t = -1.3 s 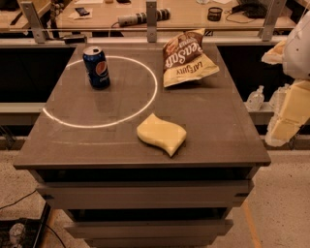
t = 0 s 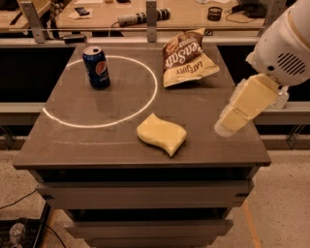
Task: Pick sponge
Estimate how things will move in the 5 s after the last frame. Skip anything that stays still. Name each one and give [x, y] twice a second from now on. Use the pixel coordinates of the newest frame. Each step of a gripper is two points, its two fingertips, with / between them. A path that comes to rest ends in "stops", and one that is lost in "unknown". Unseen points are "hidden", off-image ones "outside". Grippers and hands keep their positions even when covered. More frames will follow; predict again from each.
robot gripper: [221, 132]/[232, 99] [183, 132]/[198, 100] [159, 133]/[175, 103] [147, 136]/[164, 106] [146, 140]/[163, 109] [144, 144]/[161, 113] [146, 149]/[163, 119] [149, 157]/[164, 125] [153, 161]/[165, 126] [154, 151]/[164, 127] [155, 147]/[164, 127]

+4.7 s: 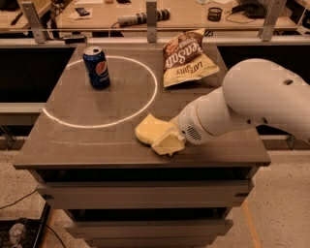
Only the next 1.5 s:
yellow sponge: [160, 134] [160, 133] [158, 127] [146, 101]
robot gripper: [155, 148]/[164, 127] [155, 147]/[164, 127] [153, 139]/[162, 120] [142, 113]/[152, 94]

